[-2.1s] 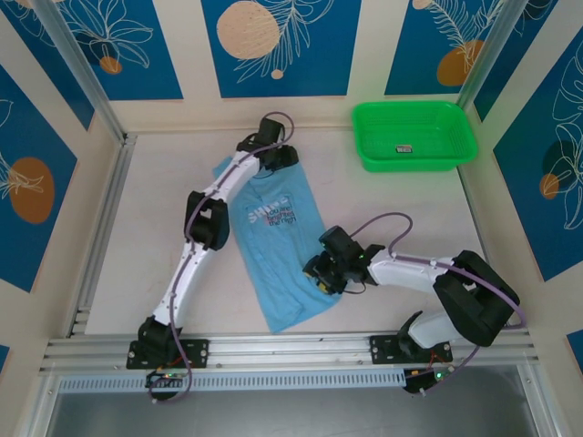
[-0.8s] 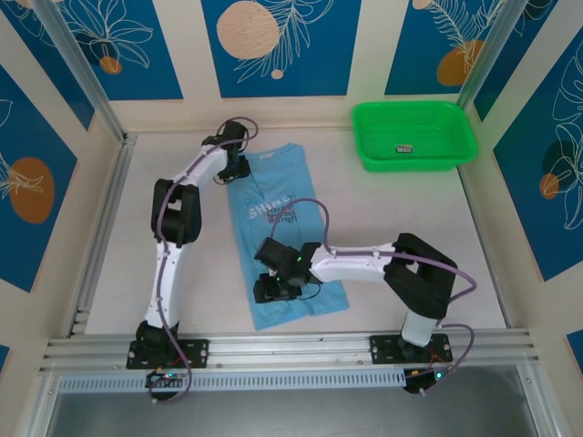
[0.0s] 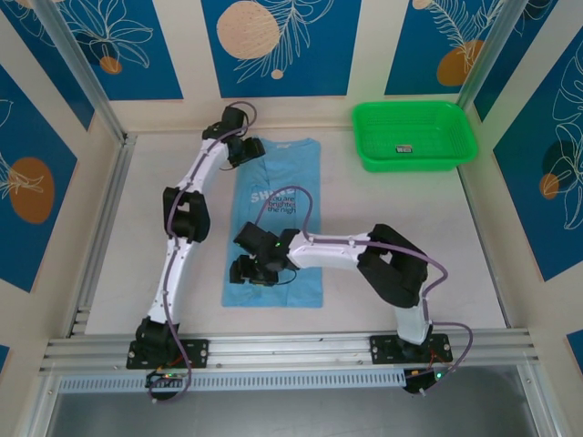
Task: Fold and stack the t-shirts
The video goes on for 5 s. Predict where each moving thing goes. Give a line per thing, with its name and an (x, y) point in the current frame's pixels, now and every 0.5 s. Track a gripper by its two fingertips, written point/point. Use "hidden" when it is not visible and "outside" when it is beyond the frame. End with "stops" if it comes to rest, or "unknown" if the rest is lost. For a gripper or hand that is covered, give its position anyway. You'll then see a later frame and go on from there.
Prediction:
light blue t-shirt: (275, 224) (275, 224) (275, 224) (275, 224) (275, 224) (276, 226) (277, 220) (277, 204) (277, 199) stops
robot's left gripper: (245, 160)/(260, 153) (216, 178)/(234, 169) (209, 290)/(221, 287) (218, 298)/(228, 294) (223, 299)/(228, 297) (232, 304)/(232, 304) (236, 287)/(236, 287) (235, 225)/(235, 225) (234, 209)/(234, 209) (226, 192)/(239, 185) (249, 217)/(256, 215)
robot's right gripper: (236, 280)/(254, 281) (298, 272)/(317, 276) (325, 307)/(341, 313) (311, 298)/(326, 304) (315, 301)/(321, 303) (322, 302)/(322, 303) (324, 286)/(325, 286) (319, 218)/(320, 219) (318, 201)/(318, 201) (315, 189)/(326, 199) (304, 223)/(309, 227)

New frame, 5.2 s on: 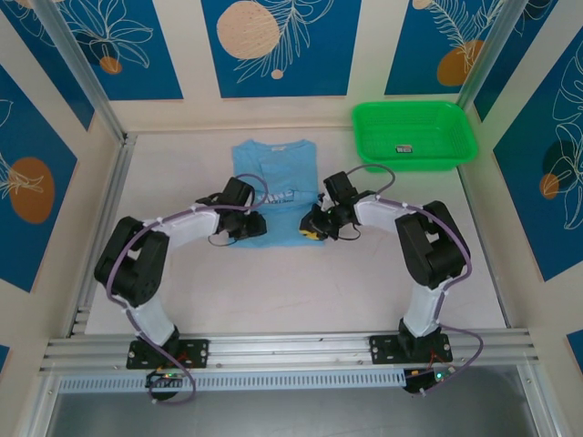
light blue t-shirt: (276, 195) (272, 223) (271, 234) (271, 235) (271, 235) (271, 235) (271, 235) (265, 233) stops
robot's left gripper: (255, 232)/(262, 230) (246, 265)/(255, 264) (227, 282)/(237, 281) (230, 260)/(244, 258) (231, 245)/(246, 241) (228, 226)/(243, 220) (256, 234)/(262, 234) (239, 238)/(249, 235) (218, 238)/(241, 232) (214, 280)/(228, 276) (202, 287)/(216, 283)
robot's right gripper: (301, 231)/(305, 234) (300, 267)/(305, 269) (310, 285)/(317, 287) (299, 260)/(302, 260) (298, 247)/(302, 248) (299, 226)/(307, 228) (309, 230)/(315, 232) (311, 233)/(316, 236) (300, 245)/(313, 251) (289, 282)/(301, 285) (293, 281)/(304, 285)

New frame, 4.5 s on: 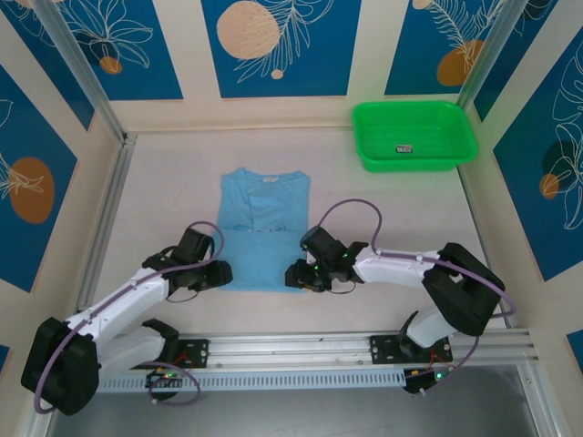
light blue t-shirt: (261, 232) (262, 234) (270, 237) (271, 238) (271, 236) (277, 233) (284, 231) (286, 222) (287, 218) (279, 226) (267, 239)
robot's left gripper: (214, 280)/(228, 276) (201, 287)/(215, 283) (207, 292)/(222, 286) (219, 300)/(228, 296) (224, 296)/(224, 296) (227, 305)/(227, 305) (242, 276)/(242, 276) (237, 217)/(237, 217) (224, 191)/(237, 179) (261, 204)/(273, 199) (254, 250)/(266, 248)
robot's right gripper: (288, 282)/(301, 285) (293, 281)/(304, 285) (312, 282)/(325, 287) (322, 288)/(332, 291) (318, 288)/(318, 288) (331, 304)/(332, 304) (340, 283)/(341, 283) (335, 213)/(336, 213) (326, 174)/(345, 188) (306, 207)/(314, 213) (304, 246)/(312, 251)

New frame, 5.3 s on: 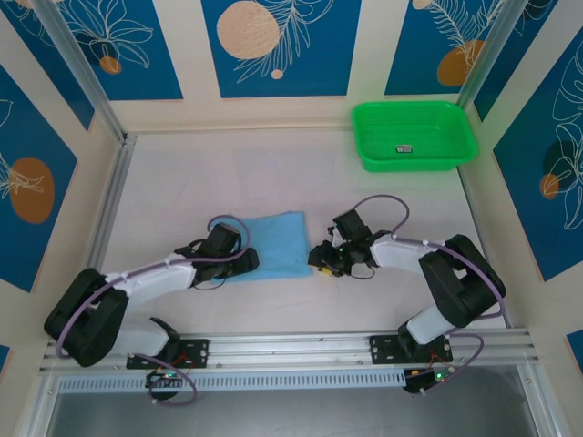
light blue t-shirt: (260, 248) (249, 254) (244, 251) (240, 249) (237, 237) (227, 205) (199, 173) (184, 166) stops
robot's left gripper: (234, 267)/(253, 261) (215, 226)/(225, 223) (198, 234)/(207, 230) (181, 231)/(206, 216) (191, 239)/(202, 234) (203, 177)/(204, 177) (164, 163)/(165, 163) (151, 149)/(153, 148) (129, 156)/(152, 149) (114, 124)/(145, 113) (139, 156)/(173, 144)
robot's right gripper: (310, 263)/(320, 268) (290, 216)/(295, 218) (280, 217)/(283, 219) (283, 201)/(295, 208) (310, 229)/(325, 233) (323, 222)/(336, 228) (327, 222)/(340, 228) (326, 222)/(340, 228) (326, 223)/(340, 229) (346, 214)/(364, 223) (392, 207)/(416, 227)

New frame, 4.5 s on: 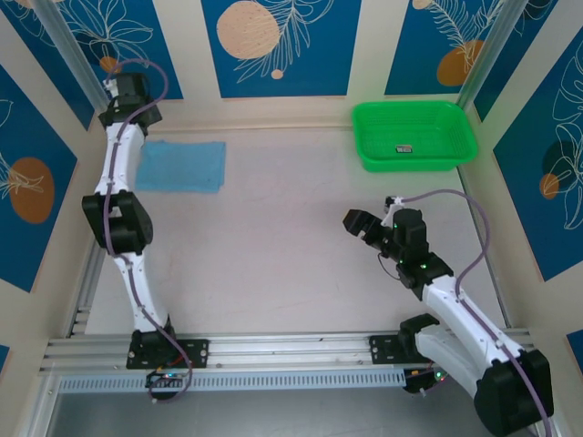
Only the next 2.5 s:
robot's left gripper: (115, 124)/(146, 112) (138, 157)/(173, 146) (123, 216)/(156, 203) (157, 213)/(188, 207) (172, 210)/(204, 211) (173, 209)/(205, 210)
robot's right gripper: (347, 214)/(365, 223) (392, 207)/(417, 227) (379, 209)/(410, 216) (371, 204)/(401, 205) (364, 214)/(394, 212) (372, 200)/(402, 201)

